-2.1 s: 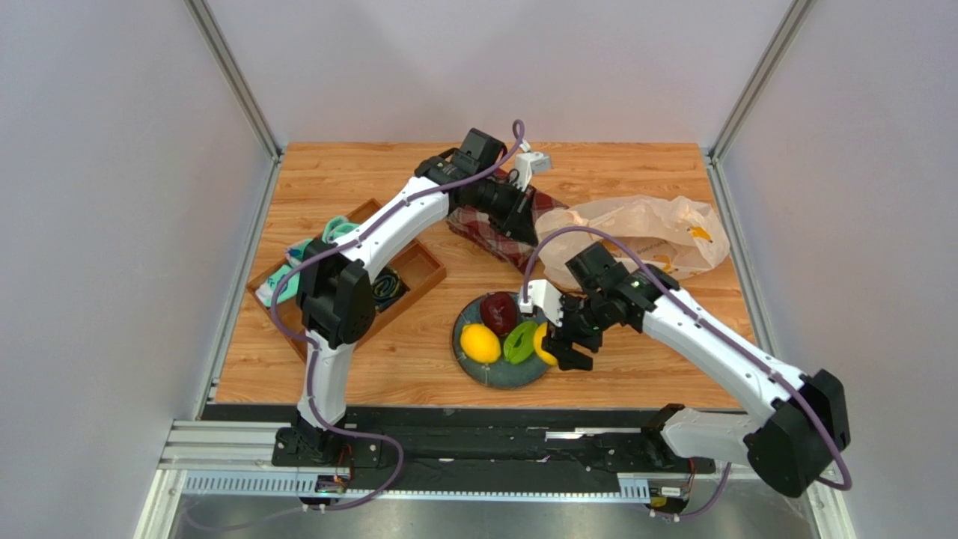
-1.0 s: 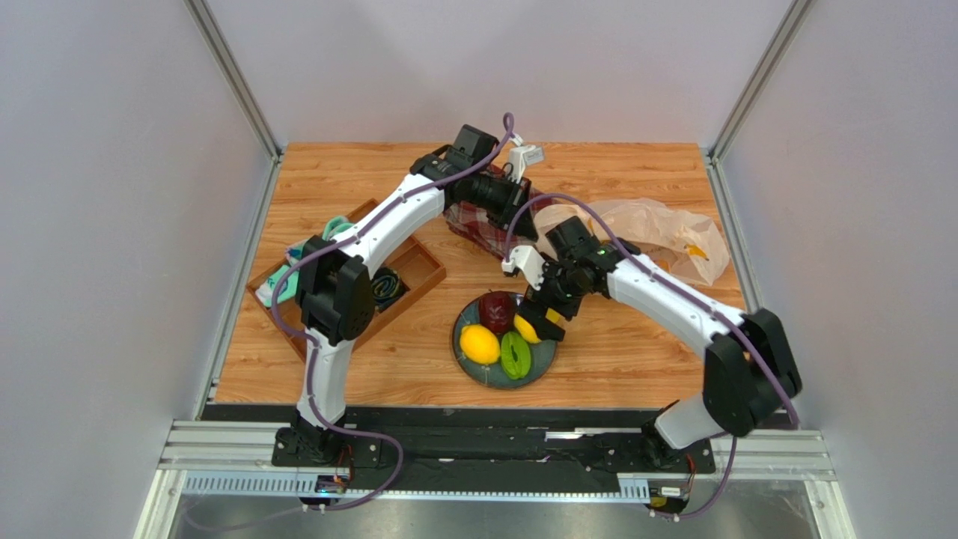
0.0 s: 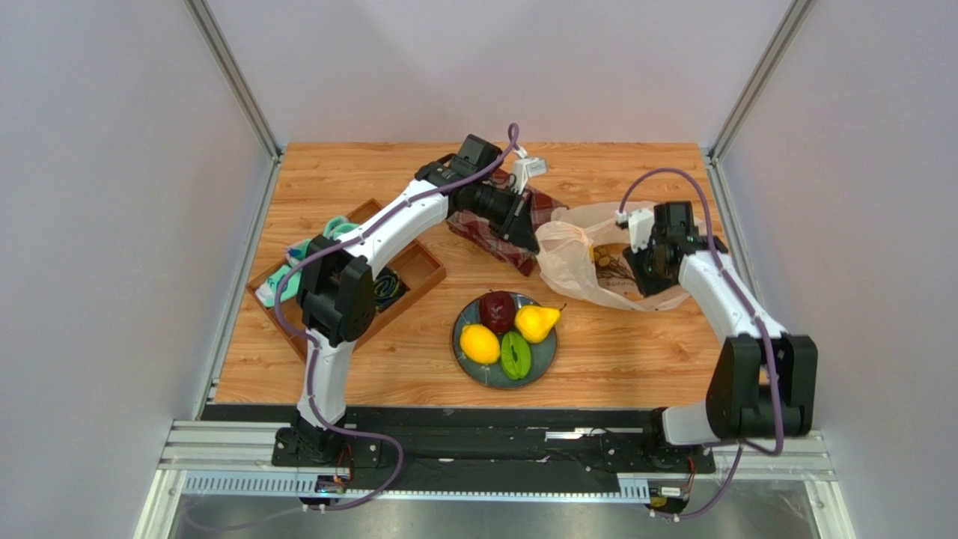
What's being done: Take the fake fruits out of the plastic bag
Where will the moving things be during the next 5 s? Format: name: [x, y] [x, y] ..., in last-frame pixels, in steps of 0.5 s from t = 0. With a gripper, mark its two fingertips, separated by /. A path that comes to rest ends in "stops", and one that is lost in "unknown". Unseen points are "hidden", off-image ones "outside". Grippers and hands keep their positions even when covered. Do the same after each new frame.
translucent plastic bag: [617, 256] [618, 258] [616, 262] [623, 275] [627, 274] [623, 277] [612, 261] [607, 225] [611, 231] [616, 223] [622, 216]
yellow-green starfruit: hidden hidden hidden hidden hidden hidden [602, 232] [602, 224] [607, 234] [581, 262] [541, 329]
watermelon slice: hidden hidden hidden hidden hidden hidden [637, 242] [621, 215] [629, 219] hidden [625, 212]
brown longan bunch: [615, 264] [617, 269] [612, 269] [615, 272] [636, 292] [646, 294] [618, 272] [631, 231] [639, 237] hidden [643, 238]
robot's left gripper: [540, 252]/[540, 252] [548, 266]/[548, 266] [538, 254]/[538, 254] [532, 255]/[532, 255] [537, 244]/[537, 244] [538, 244]/[538, 244] [539, 245]/[539, 245] [539, 246]/[539, 246] [542, 245]/[542, 245] [541, 232]/[541, 232] [539, 243]/[539, 243]
robot's right gripper: [641, 291]/[647, 288] [603, 258]/[624, 256] [587, 276]/[599, 274] [631, 269]/[639, 264] [626, 292]/[649, 272] [597, 273]/[606, 265] [590, 242]/[611, 221] [578, 217]/[590, 202] [595, 214]/[612, 197] [572, 282]/[583, 257] [543, 340]/[542, 313]

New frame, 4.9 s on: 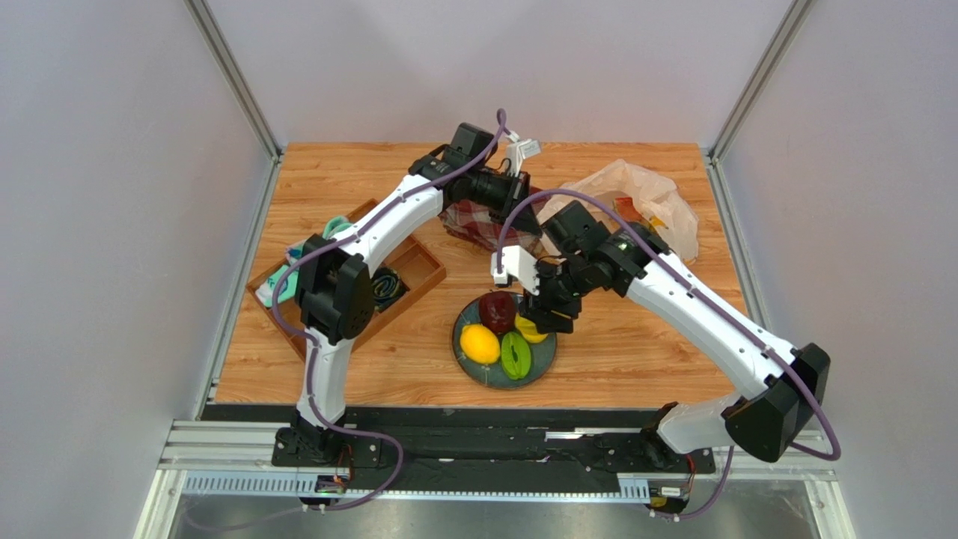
translucent plastic bag: [624, 213] [615, 229] [609, 241] [609, 241] [611, 235] [614, 236] [614, 242] [610, 255] [608, 249] [601, 239] [598, 232]
yellow-green starfruit: [537, 322] [552, 352] hidden hidden [539, 353] hidden hidden [539, 353] stops
watermelon slice: [626, 208] [623, 226] [617, 228] [617, 228] [615, 228] [615, 228] [615, 228] [615, 228] hidden [606, 223] [606, 222]
brown longan bunch: [644, 232] [639, 256] [626, 260] [626, 260] hidden hidden hidden [628, 265] [632, 264] [623, 247] [612, 236]
robot's left gripper: [542, 234]/[542, 234] [533, 239]/[533, 239] [526, 250]/[526, 250] [526, 250]/[526, 250] [536, 247]/[536, 247] [542, 253]/[542, 253] [541, 265]/[541, 265] [537, 255]/[537, 255] [539, 254]/[539, 254] [541, 257]/[541, 257] [546, 269]/[546, 269]
robot's right gripper: [541, 330]/[541, 303] [565, 359]/[558, 333] [549, 364]/[538, 339] [543, 371]/[526, 332] [548, 331]/[538, 281] [531, 292]/[492, 258] [562, 283]/[534, 240] [583, 219]/[607, 189] [605, 247]/[614, 238] [593, 223]/[615, 203] [588, 231]/[609, 210]

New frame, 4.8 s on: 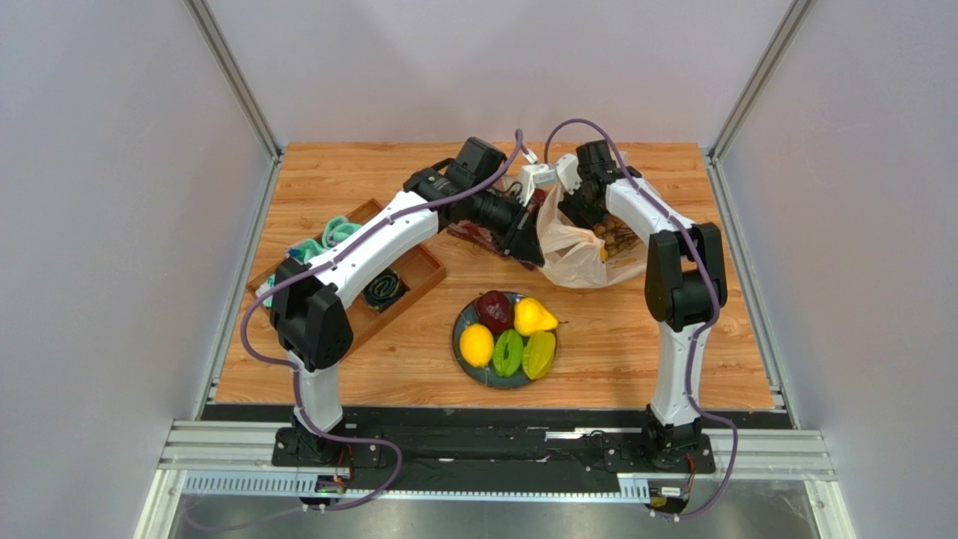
translucent plastic bag: [599, 235] [597, 228] [597, 225] [601, 230] [596, 229] [605, 250] [607, 259] [599, 241] [604, 227] [616, 227] [621, 227]
watermelon slice: [606, 222] hidden hidden [597, 203] [595, 209] [620, 228] [630, 234] [617, 222] [620, 199] [603, 224] [551, 286]
brown longan bunch: [617, 238] [606, 232] [600, 227] [609, 227] [606, 236] [622, 255] [628, 264] [619, 248] [623, 237] hidden hidden
robot's left gripper: [544, 264]/[544, 264] [546, 269]/[546, 269] [546, 271]/[546, 271] [551, 265]/[551, 265] [533, 267]/[533, 267] [527, 257]/[527, 257] [532, 255]/[532, 255] [534, 254]/[534, 254] [535, 253]/[535, 253] [534, 231]/[534, 231] [526, 225]/[543, 231]
robot's right gripper: [589, 228]/[610, 207] [585, 231]/[606, 209] [590, 203]/[598, 196] [600, 187]/[604, 184] [632, 273]/[644, 265] [618, 274]/[633, 263] [606, 243]/[623, 224] [611, 226]/[628, 205] [611, 211]/[620, 202] [599, 206]/[608, 196] [533, 299]/[534, 283]

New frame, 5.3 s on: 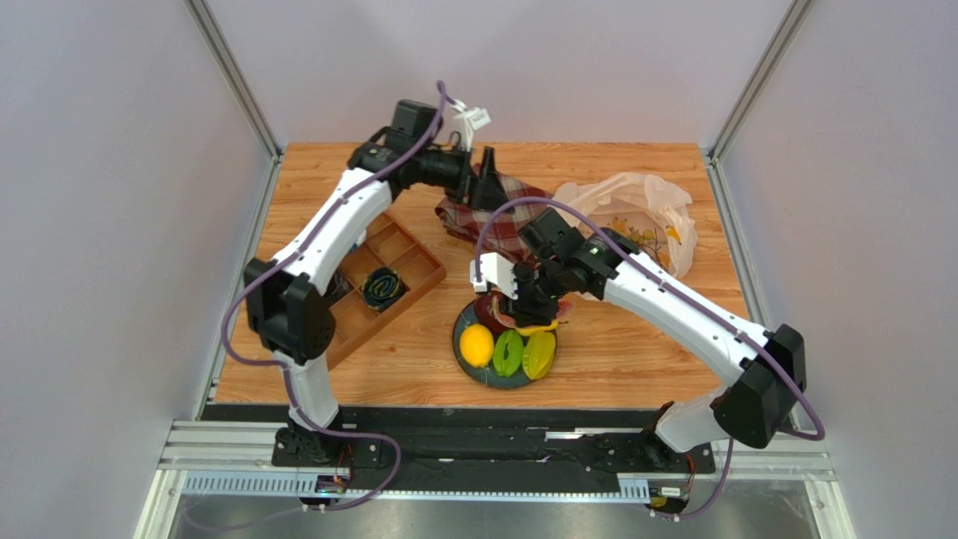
translucent plastic bag: [624, 229] [619, 232] [617, 234] [617, 235] [611, 244] [611, 243] [616, 237] [623, 236] [627, 229] stops
watermelon slice: [527, 311] [515, 341] [512, 346] [512, 329] stops
brown longan bunch: [632, 240] [633, 244] [633, 246] [634, 246] [638, 255] [637, 254] [632, 232] [620, 197] [528, 294] hidden [517, 340]
robot's left gripper: [492, 202]/[512, 208] [446, 184]/[468, 193] [441, 188]/[462, 196] [442, 186]/[463, 195] [449, 175]/[468, 182] [449, 177]/[469, 184] [446, 179]/[467, 188] [446, 176]/[467, 185] [445, 185]/[465, 194] [431, 196]/[454, 211] [425, 201]/[448, 216]
robot's right gripper: [519, 323]/[519, 309] [499, 361]/[498, 348] [495, 353]/[496, 340] [494, 329]/[500, 290] [603, 251]/[626, 231] [624, 257]/[651, 235] [630, 235]/[635, 231] [627, 193]/[634, 188] [541, 281]/[542, 272] [504, 310]/[501, 301] [511, 328]/[501, 303]

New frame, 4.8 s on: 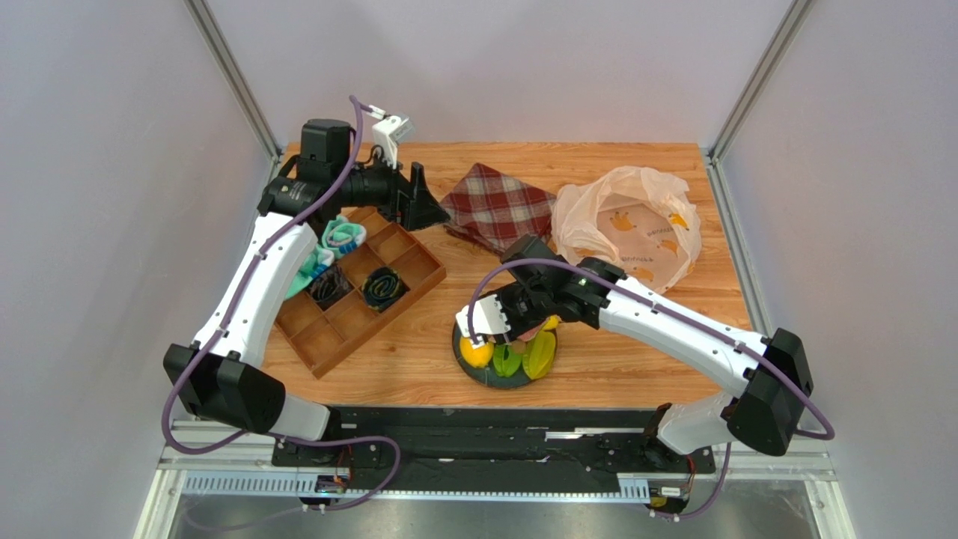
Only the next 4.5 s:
translucent plastic bag: [627, 228] [627, 228] [627, 228] [627, 228] [627, 228] [627, 228] [627, 228] [627, 228] [628, 216] [639, 175]
brown longan bunch: [518, 337] [516, 346] [514, 355] [515, 356] [522, 357] stops
robot's left gripper: [425, 201]/[448, 216] [427, 201]/[450, 216] [428, 201]/[450, 215] [429, 200]/[451, 214] [432, 202]/[453, 214] [433, 202]/[454, 214] [433, 202]/[454, 215] [428, 204]/[452, 217] [407, 202]/[435, 220] [362, 213]/[398, 227]
robot's right gripper: [506, 321]/[500, 305] [516, 330]/[504, 301] [528, 332]/[516, 300] [530, 333]/[521, 301] [540, 345]/[532, 312] [550, 344]/[544, 310] [577, 319]/[578, 283] [582, 333]/[587, 297] [598, 252]/[619, 232] [595, 256]/[625, 237]

